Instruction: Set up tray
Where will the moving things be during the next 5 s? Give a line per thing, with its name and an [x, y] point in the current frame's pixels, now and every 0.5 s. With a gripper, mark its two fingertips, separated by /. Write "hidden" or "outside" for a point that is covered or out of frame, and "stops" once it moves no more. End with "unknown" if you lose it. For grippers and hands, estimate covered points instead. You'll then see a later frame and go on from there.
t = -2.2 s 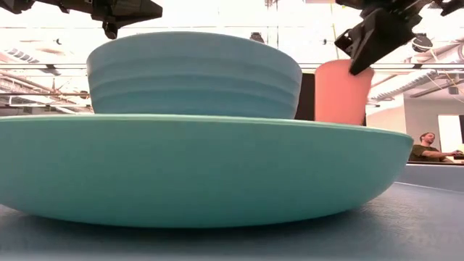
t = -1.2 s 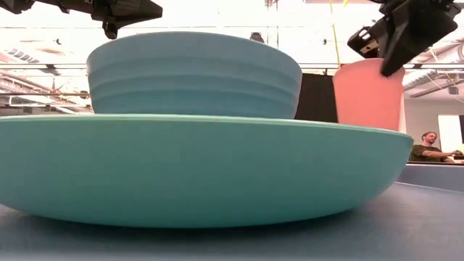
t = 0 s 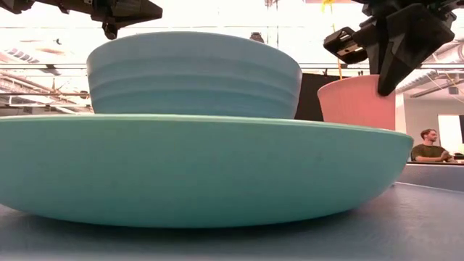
robot's right gripper: [371, 100]/[371, 100] [370, 99]/[370, 99] [378, 105]/[376, 105] [379, 107]/[370, 109] [376, 97]/[360, 101] [348, 46]/[335, 50] [320, 31]/[313, 34] [342, 63]/[342, 63] [384, 128]/[385, 125] [421, 168]/[422, 163] [433, 171]/[432, 168]

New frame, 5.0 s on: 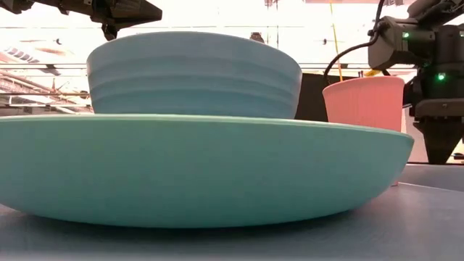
orange cloth napkin: hidden hidden hidden hidden hidden hidden hidden hidden [328, 125] [312, 122] [287, 118]
robot's right gripper: [433, 171]/[432, 168] [429, 167]/[427, 167] [433, 176]/[429, 173] [436, 191]/[430, 186] [424, 187]/[422, 184] [411, 182]/[411, 182] [390, 165]/[390, 165] [356, 134]/[356, 134] [328, 109]/[328, 109] [305, 97]/[305, 97] [275, 87]/[275, 87]

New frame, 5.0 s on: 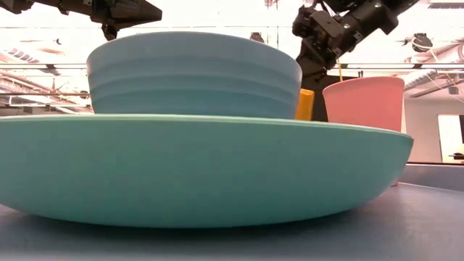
orange cloth napkin: [287, 118] hidden hidden hidden hidden hidden hidden hidden [100, 87] [85, 87] [76, 90]
robot's left gripper: [162, 17]/[162, 14] [162, 17]/[162, 14] [162, 18]/[162, 16] [162, 18]/[162, 15] [162, 17]/[162, 14] [162, 17]/[162, 15] [159, 11]/[159, 8] outside [154, 0]/outside [153, 6]/[153, 3] [153, 6]/[153, 3]
robot's right gripper: [275, 87]/[275, 87] [247, 81]/[247, 81] [230, 70]/[230, 70] [221, 51]/[221, 51] [199, 62]/[199, 62] [158, 54]/[158, 54] [126, 48]/[126, 48] [106, 26]/[106, 26] [95, 24]/[95, 24] [71, 5]/[71, 5] outside

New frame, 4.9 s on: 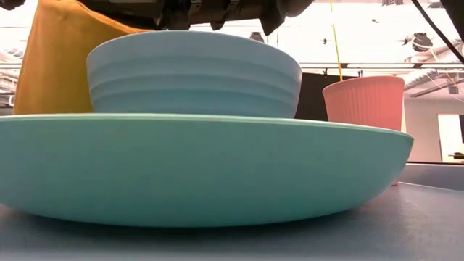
orange cloth napkin: [78, 88] [66, 95] [53, 102] [40, 109] [40, 109] [40, 109] [38, 106] [35, 102] [32, 104] [31, 113] [31, 123]
teal plate: [191, 168] [191, 168] [191, 168] [191, 168] [191, 168] [191, 168] [191, 168] [191, 168] [187, 168] [177, 168] [166, 168]
blue ribbed bowl: [194, 107] [194, 107] [194, 107] [194, 107] [194, 107] [194, 107] [194, 107] [194, 107] [192, 108] [185, 109] [178, 110]
robot's left gripper: [153, 6]/[153, 3] [153, 6]/[153, 3] [153, 7]/[153, 3] [153, 9]/[153, 6] [142, 12]/[140, 8] [73, 17]/[72, 16] [35, 121]/[35, 120] [3, 180]/[3, 180] outside [7, 181]/[7, 181] [59, 166]/[59, 166]
robot's right gripper: outside outside outside outside outside outside outside outside outside outside/[272, 0] outside/[268, 10]

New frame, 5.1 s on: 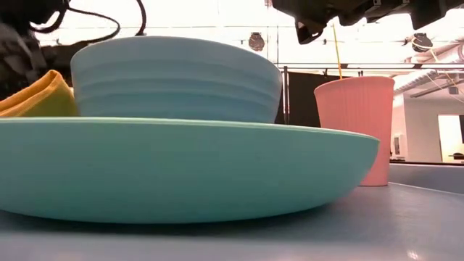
pink cup: [356, 130] [356, 130] [356, 130] [356, 130] [356, 130] [356, 130] [329, 132] [325, 133] [321, 134] stops
teal plate: [164, 167] [162, 166] [151, 165] [142, 169] [154, 169] [184, 169] [139, 170] [140, 167] [141, 164] stops
blue ribbed bowl: [176, 110] [174, 109] [149, 105] [118, 104] [125, 104] [143, 104] [100, 99] [116, 102] [132, 106] [144, 109] [144, 109]
grey-blue tray: [224, 212] [224, 212] [224, 212] [224, 212] [224, 212] [224, 212] [209, 210] [206, 209] [204, 208] stops
robot's left gripper: [53, 157]/[52, 157] [23, 112]/[23, 112] [27, 158]/[27, 158] outside [2, 151]/[2, 151] outside outside outside outside outside outside
robot's right gripper: outside/[268, 10] [277, 1]/[269, 12] [277, 1]/[269, 12] [277, 1]/[269, 12] [277, 1]/[269, 12] [277, 2]/[269, 12] [277, 2]/[269, 13] [277, 3]/[269, 14] [279, 8]/[271, 19] [288, 32]/[279, 42] [287, 33]/[279, 42]

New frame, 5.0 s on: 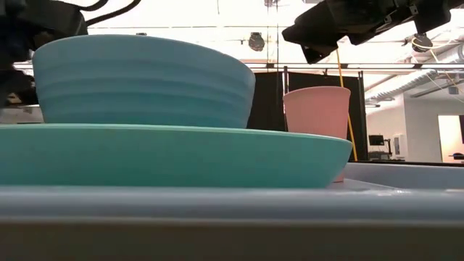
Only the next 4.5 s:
pink cup: [318, 134] [318, 134] [318, 134] [318, 134] [320, 134] [330, 134] [341, 134] stops
teal plate: [141, 162] [142, 162] [145, 162] [146, 162] [153, 162] [184, 162] [215, 162] stops
blue ribbed bowl: [144, 109] [144, 109] [147, 109] [147, 108] [151, 108] [172, 105] [192, 103] stops
grey-blue tray: [202, 207] [202, 207] [202, 207] [203, 208] [205, 208] [216, 209] [226, 210] stops
robot's left gripper: outside outside outside outside [10, 157]/[10, 157] [25, 188]/[25, 188] [46, 185]/[46, 185] [63, 178]/[63, 178] [62, 180]/[62, 180] [70, 176]/[70, 176]

